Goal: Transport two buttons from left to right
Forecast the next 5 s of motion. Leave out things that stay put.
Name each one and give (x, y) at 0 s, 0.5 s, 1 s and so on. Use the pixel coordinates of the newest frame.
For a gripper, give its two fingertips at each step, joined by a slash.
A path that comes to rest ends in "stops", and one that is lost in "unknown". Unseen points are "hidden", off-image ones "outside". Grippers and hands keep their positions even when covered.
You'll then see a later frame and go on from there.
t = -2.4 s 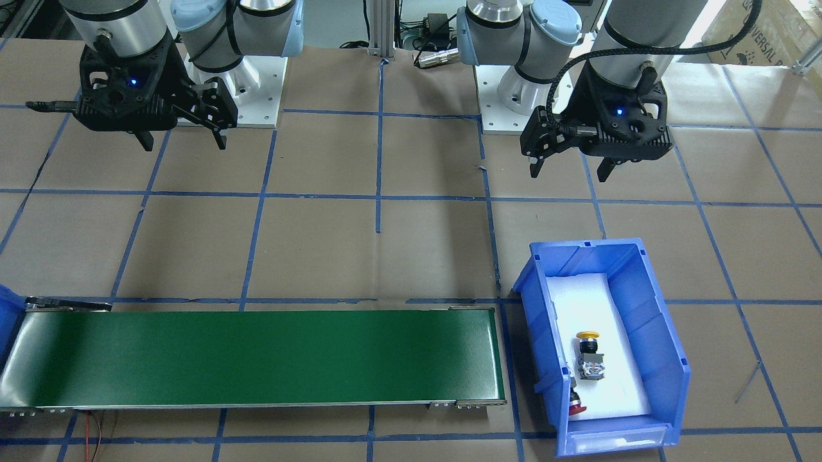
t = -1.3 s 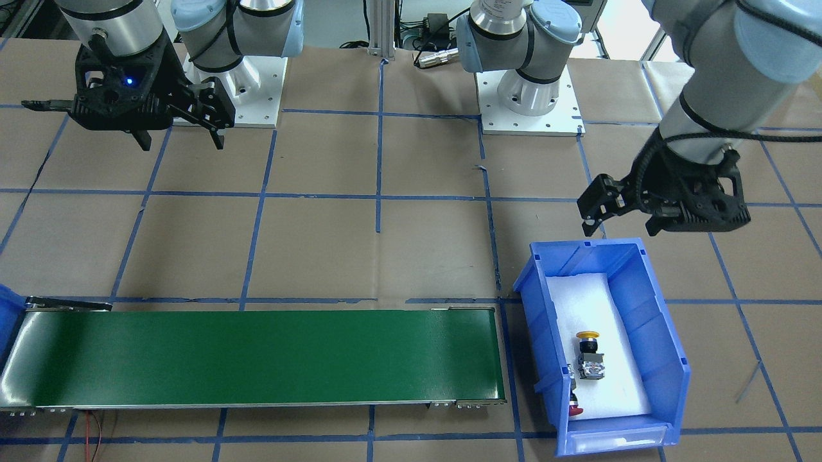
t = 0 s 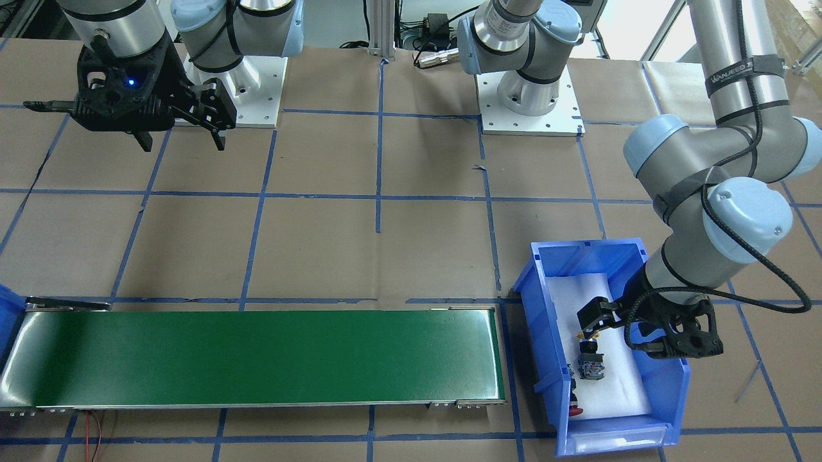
yellow push button: (590, 355) (590, 355) (590, 355) (590, 355) (590, 355) (590, 355) (585, 332) (572, 310) (503, 323) (461, 337) (460, 353)
robot's left gripper: (638, 331)/(587, 334) (629, 343)/(579, 345) (623, 346)/(574, 348) (616, 350)/(569, 351) (605, 352)/(577, 352) (607, 352)/(586, 352) (623, 318)/(600, 319) (580, 298)/(556, 302) (494, 307)/(471, 311) (469, 331)/(447, 336) (473, 347)/(449, 352)

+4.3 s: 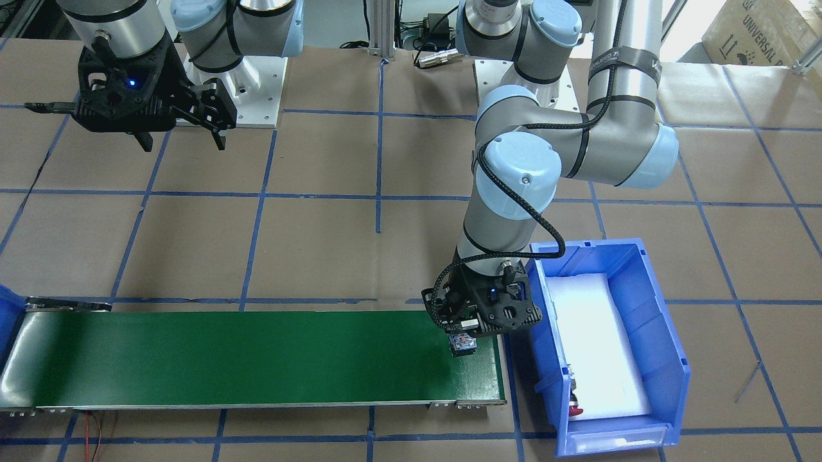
yellow push button: (461, 331) (460, 347) (458, 358) (450, 357) (442, 357) (433, 358) (425, 358) (417, 358) (410, 358) (399, 358) (391, 358)
robot's left gripper: (472, 323)/(449, 328) (470, 343)/(447, 348) (484, 344)/(444, 352) (552, 345)/(495, 353) (650, 351)/(589, 349) (652, 355)/(591, 337) (644, 355)/(585, 327) (638, 322)/(581, 298) (639, 331)/(588, 293) (628, 356)/(594, 304) (616, 371)/(589, 318)

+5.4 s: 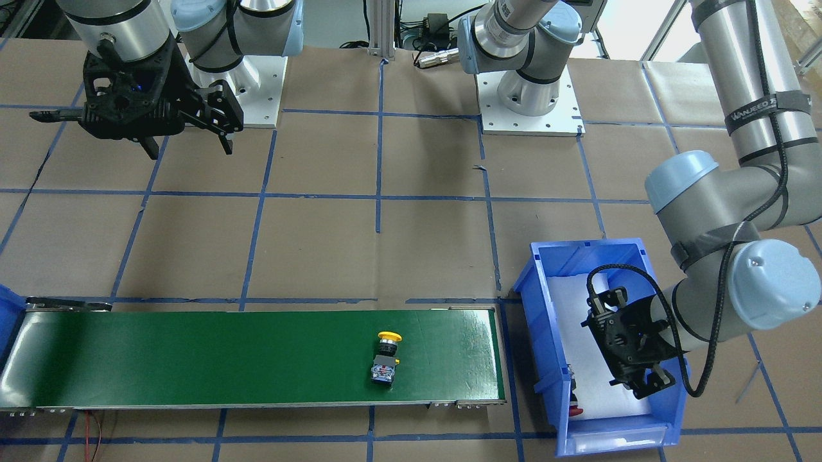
yellow push button: (385, 358) (376, 358) (367, 358) (357, 358) (347, 358) (339, 358) (332, 359) (324, 359) (310, 360) (290, 362) hidden
robot's left gripper: (606, 386)/(580, 334) (588, 401)/(567, 348) (587, 408)/(567, 354) (584, 415)/(565, 361) (581, 419)/(563, 365) (579, 418)/(561, 365) (577, 419)/(560, 366) (577, 419)/(560, 369) (570, 405)/(564, 387) (578, 404)/(573, 388) (586, 404)/(579, 385)
robot's right gripper: (227, 150)/(159, 154) (227, 150)/(159, 154) (227, 152)/(158, 157) (236, 180)/(168, 183) (289, 252)/(227, 250) (327, 314)/(267, 310) (344, 371)/(286, 366) (345, 380)/(288, 375) (336, 374)/(283, 371) (315, 374)/(291, 373) (239, 383)/(212, 386)

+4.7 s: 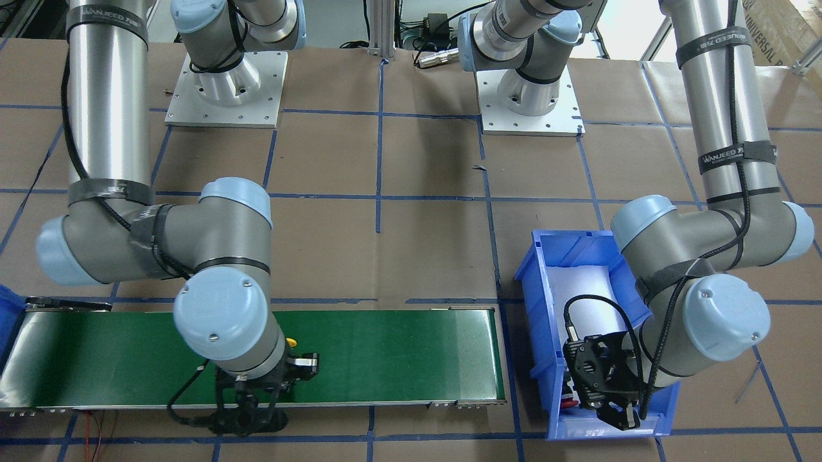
red push button: (566, 388) hidden hidden hidden hidden hidden hidden hidden (577, 380) (586, 368) (576, 357)
robot's left gripper: (584, 403)/(578, 388) (583, 408)/(572, 378) (579, 416)/(561, 364) (576, 413)/(558, 360) (571, 407)/(555, 355) (569, 405)/(553, 354) (566, 404)/(552, 357) (567, 403)/(554, 360) (578, 401)/(563, 358) (602, 389)/(584, 344) (596, 377)/(575, 329)
robot's right gripper: (294, 379)/(269, 379) (182, 378)/(152, 382) (40, 335)/(5, 339) outside outside outside outside outside outside outside outside

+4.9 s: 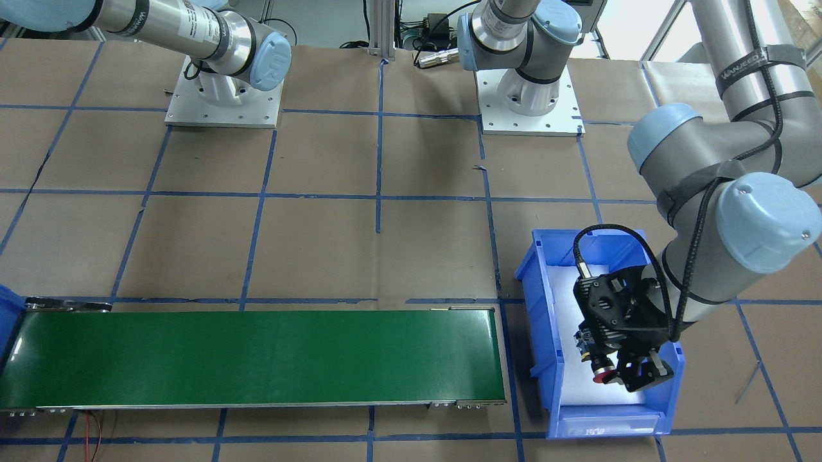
red push button: (596, 355) (521, 360) (475, 369) (445, 373) (437, 372) (429, 372) (421, 372) (413, 372) (405, 372) (398, 372) (390, 372)
robot's left gripper: (606, 378)/(585, 331) (524, 381)/(505, 334) (464, 388)/(449, 344) (477, 386)/(454, 332) (576, 370)/(540, 318) (659, 366)/(619, 316) (656, 360)/(618, 315) (653, 360)/(616, 316) (656, 360)/(619, 316) (664, 359)/(627, 315) (664, 361)/(626, 317)
robot's right gripper: outside outside outside outside outside outside outside (84, 305)/outside (129, 283)/(43, 296) (170, 262)/(89, 271) (184, 245)/(103, 255)

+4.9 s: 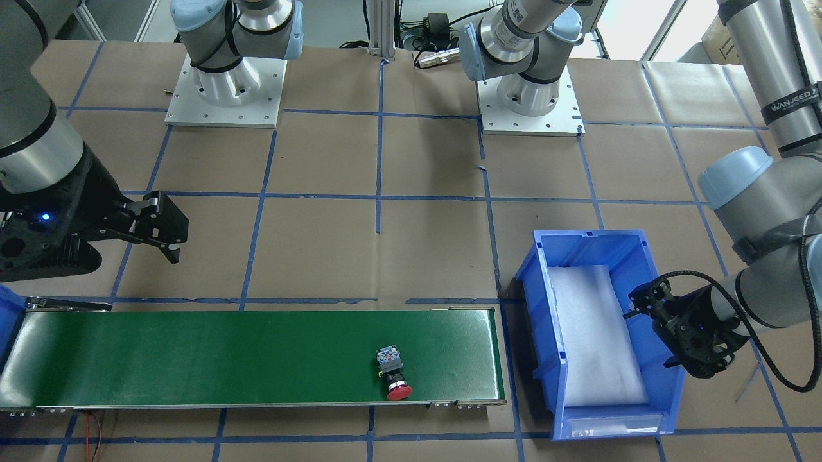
red push button: (393, 372) (383, 373) (373, 373) (364, 373) (355, 373) (347, 373) (337, 374) (327, 375) (306, 379) (252, 390) (198, 401)
robot's left gripper: (665, 360)/(628, 316) (647, 364)/(608, 316) (641, 314)/(591, 270) (617, 263)/(559, 233) (599, 224)/(542, 204) (601, 201)/(543, 183) (610, 201)/(551, 183) (615, 188)/(556, 175) (609, 193)/(552, 181) stops
robot's right gripper: (179, 248)/(98, 257) (195, 244)/(116, 255) (233, 255)/(159, 269) (292, 282)/(227, 301) (326, 305)/(267, 326) (344, 333)/(289, 355) (347, 344)/(294, 366) (348, 343)/(295, 365) (343, 347)/(296, 366) (328, 357)/(303, 367) (269, 378)/(242, 387)

